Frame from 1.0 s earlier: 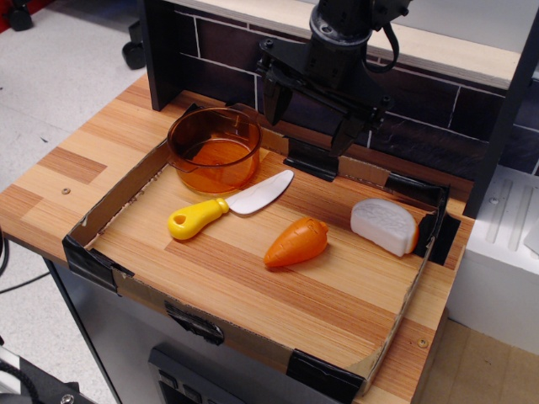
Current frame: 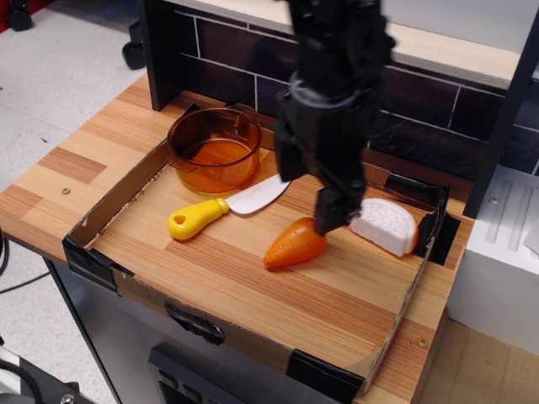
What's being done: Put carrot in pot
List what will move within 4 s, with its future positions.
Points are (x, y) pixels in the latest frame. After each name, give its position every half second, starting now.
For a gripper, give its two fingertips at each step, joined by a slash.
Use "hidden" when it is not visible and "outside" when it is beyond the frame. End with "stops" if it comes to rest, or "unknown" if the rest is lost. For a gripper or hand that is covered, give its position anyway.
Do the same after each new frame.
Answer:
orange toy carrot: (297, 243) (297, 243) (297, 243) (284, 219) (238, 166) (181, 106) (195, 119) (209, 140) (206, 141)
black robot gripper: (287, 179)/(323, 233) (282, 209)/(313, 260) (284, 231)/(314, 281) (272, 205)/(301, 250) (232, 150)/(262, 188) (169, 94)/(204, 129) (181, 110)/(216, 137) (177, 100)/(225, 128) (184, 50)/(237, 77)

